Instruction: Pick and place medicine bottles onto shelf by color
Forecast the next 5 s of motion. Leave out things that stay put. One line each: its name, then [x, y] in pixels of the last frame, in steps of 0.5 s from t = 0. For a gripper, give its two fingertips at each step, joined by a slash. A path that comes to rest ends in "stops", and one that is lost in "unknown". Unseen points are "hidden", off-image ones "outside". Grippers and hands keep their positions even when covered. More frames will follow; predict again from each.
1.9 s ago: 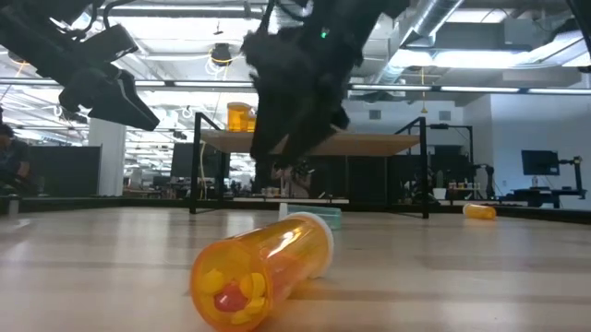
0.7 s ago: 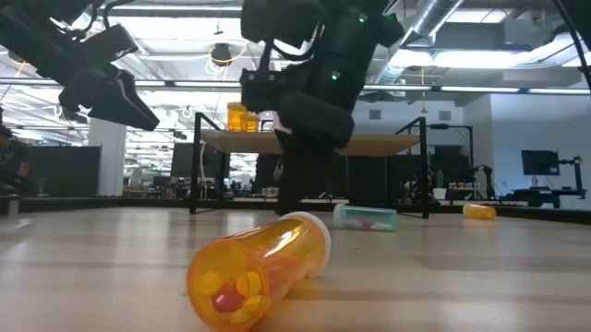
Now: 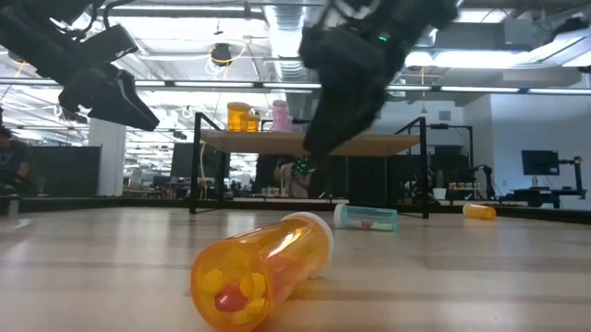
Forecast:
green pill bottle with white cap: [366, 219] [366, 219] [366, 219] [366, 219] [366, 219] [354, 199] [324, 150] [314, 95] [311, 91] [312, 96] [311, 85]
robot's right gripper: [307, 151]/[317, 159] [327, 203]/[337, 205] [333, 212]/[344, 213] [334, 213]/[345, 213] [335, 213]/[344, 214] [335, 212]/[341, 213] [298, 137]/[304, 143] [289, 45]/[297, 51] [310, 81]/[317, 86] [307, 80]/[314, 85] [305, 65]/[311, 71]

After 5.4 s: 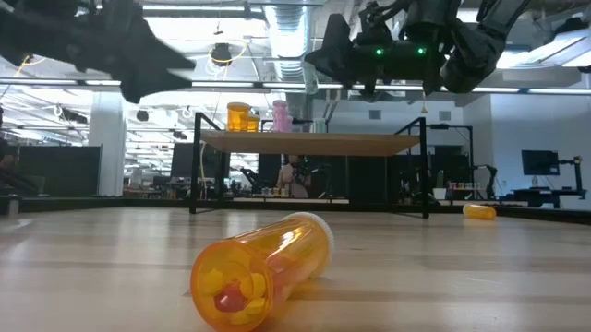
green pill bottle with white cap: [310, 76] [309, 70] [304, 55] [298, 39] [291, 22] [289, 17] [284, 14] [282, 14] [278, 28] [273, 41] [269, 46]
robot's left gripper: [192, 84]/[195, 69] [211, 71]/[217, 50] [263, 81]/[269, 59] [287, 68]/[290, 42] [290, 45]/[289, 16] [290, 37]/[290, 21] [290, 37]/[290, 21] [290, 35]/[290, 24] [289, 47]/[289, 37] [288, 58]/[287, 50] [281, 67]/[281, 59]
robot's right gripper: [305, 58]/[312, 65] [305, 52]/[311, 59] [301, 41]/[307, 50] [290, 7]/[294, 19] outside/[291, 13] outside/[292, 12] outside/[282, 7] outside/[280, 9] [273, 7]/[278, 20] [269, 16]/[277, 42] [280, 14]/[288, 43]

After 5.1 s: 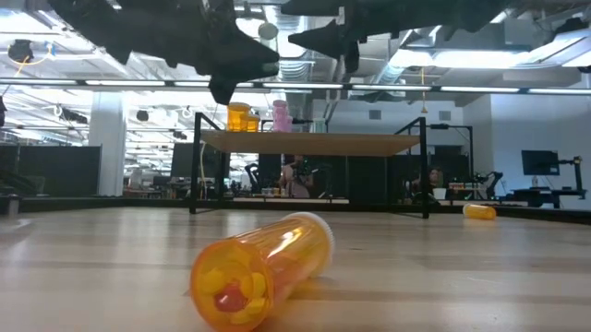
green pill bottle with white cap: [269, 47] [268, 46] [267, 46] [267, 45] [267, 41] [267, 38] [265, 42] [257, 59] [255, 63] stops
robot's left gripper: [277, 69]/[277, 61] [274, 71]/[273, 63] [274, 69]/[273, 62] [273, 72]/[272, 65] [270, 72]/[269, 64] [274, 64]/[272, 56] [274, 64]/[272, 56] [260, 89]/[258, 82] stops
robot's right gripper: [281, 12]/[289, 42] [279, 18]/[284, 51] [279, 16]/[284, 47] [280, 22]/[286, 52] [281, 22]/[287, 54] [286, 41]/[292, 70] [291, 58]/[298, 84] [288, 61]/[296, 87] [282, 43]/[290, 70] [277, 25]/[285, 53] [268, 6]/[278, 35]

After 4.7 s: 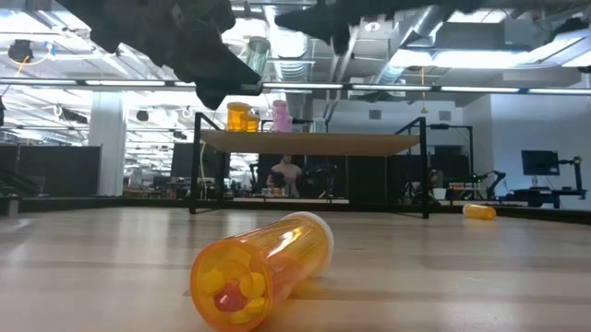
green pill bottle with white cap: [255, 64] [254, 66] [254, 68] [253, 70] [253, 71] [255, 75] [277, 82] [311, 94] [322, 115] [321, 121] [319, 125]
robot's left gripper: [260, 89]/[257, 83] [258, 92]/[256, 85] [256, 95]/[254, 88] [255, 97]/[253, 90] [255, 97]/[253, 90] [252, 110]/[248, 97] [227, 89]/[222, 74] [214, 36]/[202, 16] stops
robot's right gripper: outside/[276, 24] [259, 30]/[270, 56] [243, 49]/[257, 73] [246, 55]/[256, 73] [247, 56]/[253, 69] [248, 60]/[255, 72] [274, 60]/[281, 70] [309, 88]/[318, 94] [313, 115]/[321, 118] stops

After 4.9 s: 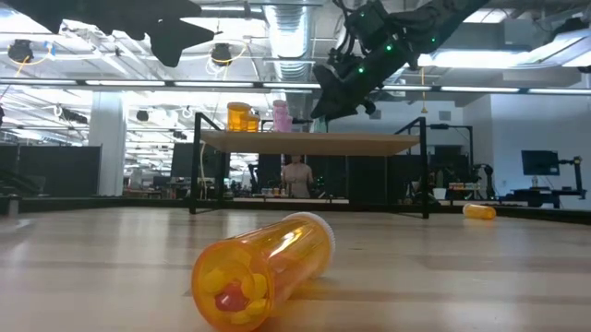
robot's left gripper: [213, 35]/[201, 14] [213, 35]/[201, 14] [213, 35]/[201, 14] [213, 36]/[201, 15] [211, 40]/[199, 18] [210, 39]/[197, 17] [214, 32]/[201, 7] [209, 25]/outside stops
robot's right gripper: [312, 117]/[319, 120] [312, 118]/[320, 120] [312, 118]/[321, 121] [310, 107]/[323, 112] [309, 36]/[319, 49] outside outside outside outside stops

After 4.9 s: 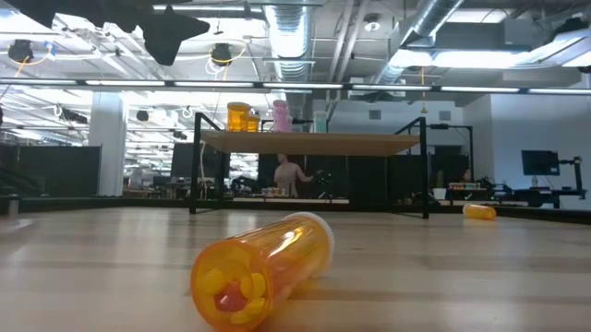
robot's left gripper: [208, 26]/outside [209, 25]/outside [210, 26]/[197, 0] [210, 27]/[198, 0] [211, 23]/outside outside [133, 1]/outside [22, 12]/outside outside outside outside
robot's right gripper: outside outside outside outside outside/[261, 9] stops

